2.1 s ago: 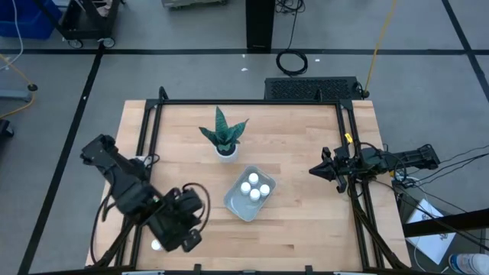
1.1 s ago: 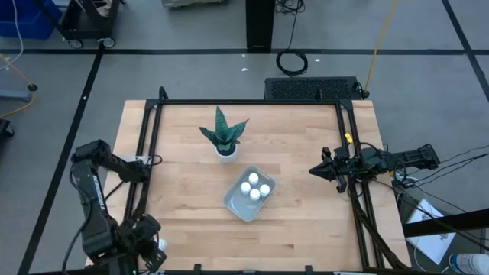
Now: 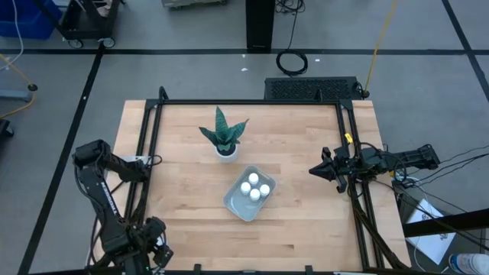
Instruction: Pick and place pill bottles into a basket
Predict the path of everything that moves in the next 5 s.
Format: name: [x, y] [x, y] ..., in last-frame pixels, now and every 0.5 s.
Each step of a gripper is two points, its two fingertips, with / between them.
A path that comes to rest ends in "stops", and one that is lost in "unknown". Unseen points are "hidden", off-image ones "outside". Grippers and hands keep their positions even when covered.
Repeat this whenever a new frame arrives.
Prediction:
white pill bottle: [159, 244] [159, 244] [161, 243] [167, 237] [174, 232] [191, 207] [215, 178] [231, 171] [241, 176] [248, 179] hidden
robot's left gripper: [153, 240]/[165, 250] [151, 239]/[163, 249] [155, 244]/[166, 254] [156, 245]/[164, 252] [164, 240]/[170, 246] [186, 206]/[190, 211] [210, 172]/[212, 177] [229, 169]/[233, 175] [237, 176]/[241, 184] [236, 187]/[238, 196] [237, 192]/[239, 200]

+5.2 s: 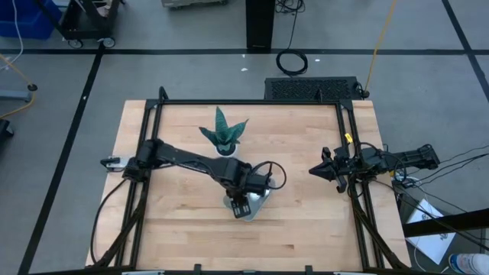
robot's left gripper: [238, 193]/[240, 201] [235, 191]/[238, 199] [235, 191]/[239, 200] [231, 193]/[235, 203] [234, 179]/[234, 179] [236, 174]/[236, 174] [198, 160]/[198, 161] [198, 159]/[199, 163] [195, 170]/[195, 173] [195, 166]/[194, 169] [195, 166]/[194, 169]

